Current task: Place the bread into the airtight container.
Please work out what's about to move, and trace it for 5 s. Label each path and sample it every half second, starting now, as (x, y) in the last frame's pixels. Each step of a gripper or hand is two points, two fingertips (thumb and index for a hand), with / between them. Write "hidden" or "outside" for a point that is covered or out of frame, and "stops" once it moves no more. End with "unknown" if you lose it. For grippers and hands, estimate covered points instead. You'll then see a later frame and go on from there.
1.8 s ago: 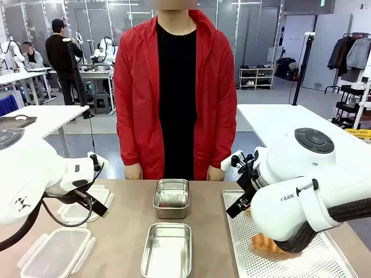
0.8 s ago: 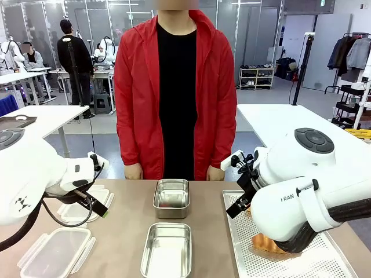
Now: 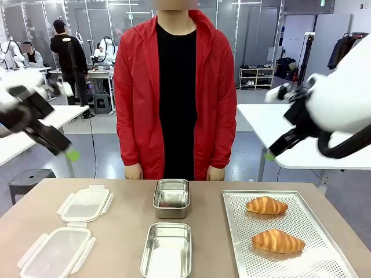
robot's left gripper: (74, 158)/(60, 152) outside outside stops
robot's right gripper: (290, 146)/(270, 157) (365, 117)/(356, 134) outside outside (319, 148)/(333, 177) (295, 183)/(305, 210) (281, 203)/(288, 228) (275, 219)/(281, 243) (275, 223)/(279, 247) (277, 232)/(279, 255) (276, 238)/(278, 253)

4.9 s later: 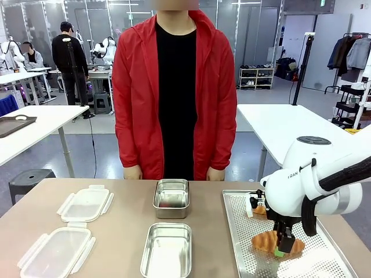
large croissant: (278, 243) (279, 242) (281, 226) (256, 202) (208, 201) (185, 208) (180, 210) (181, 217) (177, 231) (170, 248) (167, 252)
robot's right gripper: (276, 237)/(278, 254) (276, 238)/(278, 251) (281, 230)/(282, 236) (258, 196)/(259, 202) (198, 201)/(197, 208) (180, 208)/(179, 215) (181, 208)/(179, 215) (183, 214)/(178, 220) (181, 227)/(172, 229) (174, 245)/(165, 246) (179, 246)/(152, 249)

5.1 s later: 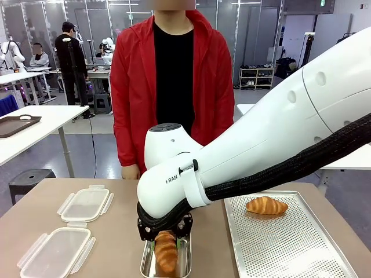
large clear plastic lid: (56, 253) (56, 253) (56, 253) (56, 253) (56, 253) (56, 253) (56, 253) (73, 252) (116, 251) (158, 249) (167, 249)
hand on the left: (139, 180)/(134, 185) (140, 180)/(135, 185) (141, 180)/(136, 185) (142, 180)/(138, 185) (144, 179)/(139, 184) (149, 178)/(145, 183) (129, 196)/(119, 202) (112, 219)/(98, 226) (129, 229)/(114, 238) (147, 240)/(130, 249) (150, 242)/(138, 252)
hand on the right: (205, 181)/(210, 186) (206, 181)/(211, 186) (207, 181)/(212, 186) (208, 181)/(213, 186) (209, 181)/(213, 186) (208, 180)/(212, 185) (206, 184)/(205, 190) (203, 197)/(200, 205) (198, 219)/(202, 230) (193, 241)/(203, 255) (190, 244)/(198, 259)
bystander's hand: outside outside outside outside (11, 120)/(22, 114) (6, 122)/(20, 118) (3, 122)/(13, 118) (1, 121)/(7, 118) outside outside outside
robot's right gripper: (176, 247)/(155, 249) (182, 244)/(151, 246) (182, 244)/(151, 247) (182, 244)/(151, 247) (187, 233)/(156, 236) (230, 202)/(200, 210) (288, 192)/(268, 204) (291, 194)/(277, 207) (333, 184)/(316, 188) outside outside

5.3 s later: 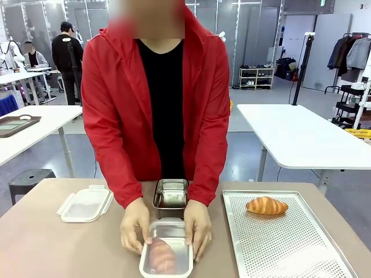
hand on the left: (150, 242)/(141, 253) (154, 260)/(152, 274) (136, 234)/(128, 239) (135, 171)/(131, 175) (130, 180)/(126, 185) (143, 179)/(139, 183) (142, 178)/(138, 182) (144, 177)/(140, 182) (146, 176)/(143, 181) (134, 178)/(130, 183) (134, 180)/(130, 184)
hand on the right: (188, 243)/(194, 258) (170, 226)/(168, 242) (175, 196)/(176, 212) (234, 167)/(231, 171) (214, 167)/(214, 171) (212, 179)/(216, 185) (214, 179)/(218, 184) (216, 179)/(220, 184) (219, 179)/(222, 184) (192, 180)/(197, 185) (201, 179)/(204, 183)
robot's right gripper: outside outside outside (321, 148)/(316, 161) (279, 164)/(283, 181) (265, 179)/(271, 197) (262, 194)/(269, 211) (263, 200)/(268, 216) (263, 200)/(266, 211) (265, 204)/(266, 208) (265, 205)/(265, 207)

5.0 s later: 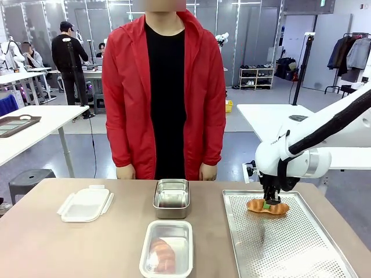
small croissant: (268, 207) (244, 187) (220, 168) (199, 173) (179, 185) (173, 187) (171, 189) (171, 189) (171, 193) (172, 198) (173, 200)
bystander's hand: outside outside outside outside outside outside outside outside (7, 101)/(13, 98) (16, 106)/(23, 105) (21, 111)/(29, 111)
robot's right gripper: (265, 205)/(265, 207) (265, 177)/(266, 180) (227, 164)/(227, 166) (192, 171)/(190, 174) (180, 182)/(176, 183) (172, 185)/(168, 185) (172, 185)/(168, 185) (173, 185)/(166, 185) (177, 189)/(164, 189) (185, 189)/(162, 188) (183, 188)/(160, 188)

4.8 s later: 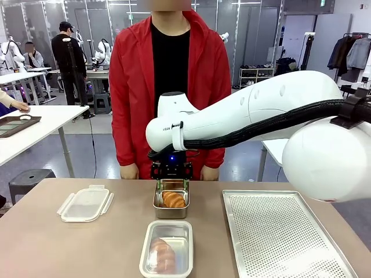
small clear plastic lid: (85, 204) (85, 204) (85, 204) (85, 204) (85, 204) (91, 203) (167, 168) (173, 191) stops
dark brown serving tray: (12, 126) (12, 126) (10, 125) (4, 114) (7, 120) (11, 125) stops
hand on the left: (138, 179)/(134, 184) (137, 179)/(133, 184) (137, 179)/(133, 184) (137, 178)/(133, 183) (129, 172)/(124, 177) (123, 184)/(113, 188) (150, 155)/(144, 162) (154, 183)/(148, 190) (155, 184)/(147, 189) (156, 185)/(152, 194) (156, 188)/(151, 198)
hand on the right: (202, 179)/(206, 184) (201, 179)/(205, 184) (202, 179)/(205, 184) (201, 178)/(205, 184) (198, 179)/(202, 183) (194, 166)/(192, 171) (194, 164)/(192, 177) (189, 184)/(199, 192) (188, 186)/(197, 194) (188, 186)/(192, 197) (185, 184)/(189, 193)
bystander's hand: (22, 109)/(29, 109) (20, 114)/(28, 114) (19, 112)/(26, 112) (12, 103)/(18, 103) (16, 109)/(23, 109) (19, 113)/(26, 113) (13, 110)/(20, 108) outside outside outside outside
robot's right gripper: (183, 188)/(160, 188) (183, 188)/(160, 187) (183, 187)/(160, 187) (201, 161)/(176, 160) (248, 146)/(223, 142) (336, 125)/(313, 126) outside/(347, 123) (370, 121)/(343, 124) stops

